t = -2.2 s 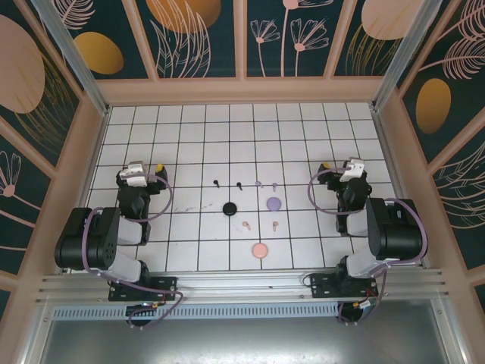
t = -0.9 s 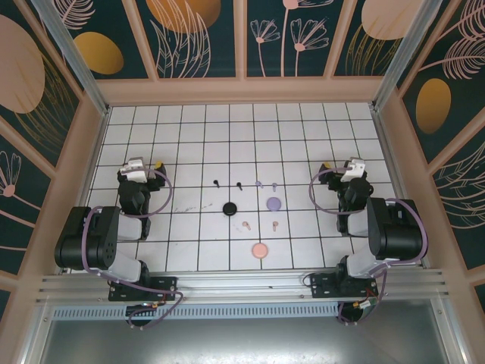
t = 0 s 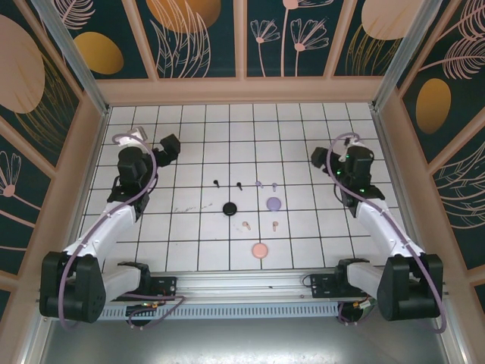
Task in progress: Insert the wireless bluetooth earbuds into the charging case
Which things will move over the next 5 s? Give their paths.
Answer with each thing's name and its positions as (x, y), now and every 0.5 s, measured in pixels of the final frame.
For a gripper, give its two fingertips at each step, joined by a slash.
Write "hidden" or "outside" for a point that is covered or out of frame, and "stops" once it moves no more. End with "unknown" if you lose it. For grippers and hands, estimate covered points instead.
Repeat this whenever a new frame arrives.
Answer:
pink round charging case: (260, 250) (260, 250) (260, 250) (260, 250) (260, 250) (260, 250) hidden hidden hidden (238, 155) (231, 155)
robot's left gripper: (150, 145)/(172, 136) (175, 165)/(197, 157) (172, 173)/(195, 164) (169, 173)/(191, 161) (168, 171)/(190, 159) (170, 172)/(192, 161) (171, 172)/(193, 161) (173, 169)/(194, 157) (183, 166)/(201, 158) (198, 165)/(211, 164) (214, 162)/(222, 163)
robot's right gripper: (318, 151)/(339, 160) (273, 192)/(293, 194) (260, 228)/(280, 225) (253, 250)/(274, 245) (251, 250)/(271, 244) (251, 251)/(268, 245) (253, 251)/(267, 246) (251, 249)/(262, 245) (247, 175)/(258, 177) (238, 150)/(245, 158) (222, 145)/(229, 154)

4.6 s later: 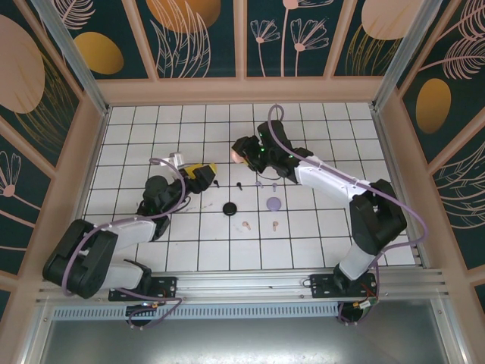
pink round charging case: (238, 155) (229, 155) (222, 154) (222, 154) (223, 153) (224, 153) (224, 153) (229, 154) (239, 157) stops
robot's left gripper: (203, 165)/(214, 165) (214, 161)/(222, 162) (218, 157)/(223, 158) (220, 157)/(223, 157) (221, 156)/(224, 156) (221, 154)/(223, 155) (223, 154)/(225, 154) (227, 155)/(229, 155) (236, 157)/(238, 158) (241, 161)/(243, 162) (239, 160)/(241, 161)
robot's right gripper: (234, 149)/(241, 157) (222, 146)/(229, 155) (218, 150)/(226, 158) (219, 149)/(226, 158) (220, 149)/(227, 157) (220, 147)/(226, 156) (218, 143)/(227, 157) (256, 134)/(268, 144) (254, 164)/(267, 160) (247, 164)/(258, 159) (245, 159)/(255, 154)

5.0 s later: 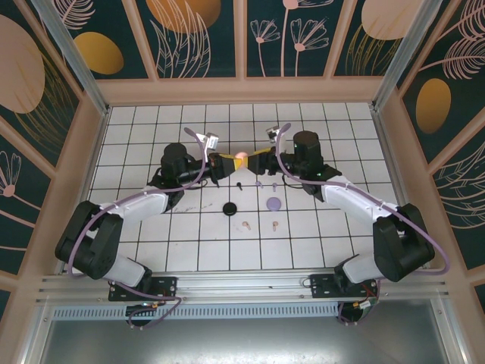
pink round charging case: (242, 159) (243, 160) (244, 161) (245, 161) (245, 160) (245, 160) (246, 159) (249, 158) (252, 157) (248, 158) (247, 158)
robot's left gripper: (239, 160)/(241, 161) (240, 160)/(242, 162) (242, 162)/(243, 163) (242, 162)/(243, 163) (243, 161)/(244, 162) (243, 160)/(244, 162) (242, 158)/(243, 160) (233, 143)/(244, 152) (237, 145)/(246, 156) (241, 158)/(247, 166) (243, 161)/(247, 167)
robot's right gripper: (245, 159)/(255, 154) (256, 160)/(266, 157) (254, 165)/(260, 162) (253, 163)/(258, 160) (250, 164)/(254, 162) (250, 159)/(252, 159) (250, 158)/(251, 158) (254, 155)/(254, 155) (259, 155)/(259, 155) (254, 157)/(254, 157) (251, 159)/(252, 158)

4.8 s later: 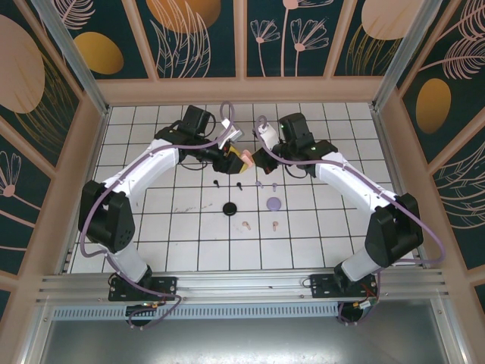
pink round charging case: (246, 158) (247, 157) (247, 156) (247, 156) (238, 156) (221, 150) (202, 146) (188, 141) stops
robot's left gripper: (243, 160)/(247, 167) (243, 162)/(246, 166) (245, 160)/(247, 164) (247, 159)/(248, 162) (237, 160)/(239, 163) (220, 154)/(223, 157) (203, 148)/(207, 151) (190, 144)/(195, 146) (186, 145)/(191, 147) stops
robot's right gripper: (252, 158)/(253, 157) (251, 158)/(251, 158) (252, 157)/(252, 156) (254, 154)/(254, 154) (262, 149)/(271, 143) (260, 192)/(271, 189) (252, 215)/(263, 213) (241, 221)/(251, 218) (240, 225)/(251, 221) (242, 225)/(250, 222) (244, 224)/(248, 222)

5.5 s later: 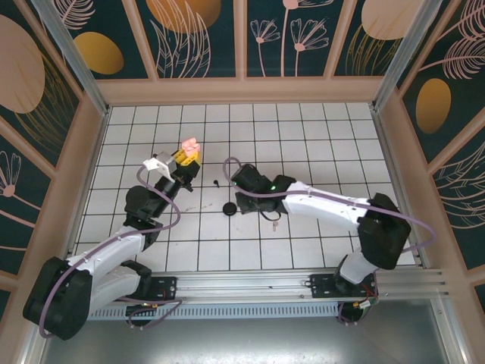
pink round charging case: (190, 147) (205, 147) (220, 148) (225, 139) (228, 134) (228, 134) (228, 134) (227, 134) (226, 134) (224, 140) (221, 148)
pink earbud: hidden hidden hidden hidden (229, 135) (228, 135) (227, 135) (225, 135) (224, 135) (222, 141) (219, 149)
robot's left gripper: (193, 149)/(197, 152) (213, 164)/(217, 168) (221, 150)/(225, 155) (228, 137)/(232, 141) (231, 136)/(235, 141) (232, 136)/(236, 141) (232, 136)/(235, 141) (232, 136)/(236, 141) (231, 135)/(235, 140) (226, 144)/(229, 149) (223, 150)/(227, 155)
robot's right gripper: (245, 200)/(248, 200) (239, 147)/(243, 146) (238, 141)/(241, 139) (236, 131)/(239, 129) (229, 129)/(232, 127) (228, 129)/(231, 127) (229, 131)/(232, 129) (226, 135)/(228, 132) (220, 141)/(235, 129) (267, 146)/(284, 146) (280, 210)/(293, 215)

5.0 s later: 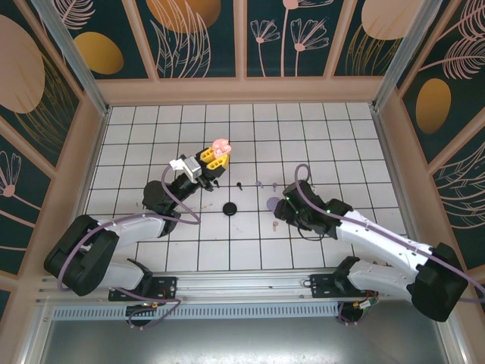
pink round charging case: (221, 148) (222, 149) (222, 149) (222, 149) (222, 149) (222, 149) (222, 150) (224, 150) (227, 146) (229, 141) (231, 136)
pink earbud: (219, 149) (219, 151) (220, 152) (220, 152) (220, 152) (220, 152) (220, 152) (221, 152) (224, 148) (226, 143) (228, 138)
robot's left gripper: (223, 150)/(227, 155) (224, 152)/(227, 157) (224, 152)/(228, 157) (224, 153)/(228, 157) (224, 153)/(228, 157) (224, 153)/(228, 157) (224, 153)/(228, 157) (225, 154)/(229, 158) (229, 147)/(232, 152) (234, 139)/(237, 143) (234, 136)/(238, 141)
robot's right gripper: (280, 210)/(293, 215) (275, 219)/(287, 224) (270, 219)/(280, 222) (271, 220)/(280, 223) (271, 221)/(279, 223) (272, 221)/(276, 222) (269, 215)/(273, 216) (267, 183)/(271, 184) (265, 122)/(269, 123) (250, 109)/(254, 110) (244, 117)/(247, 118)

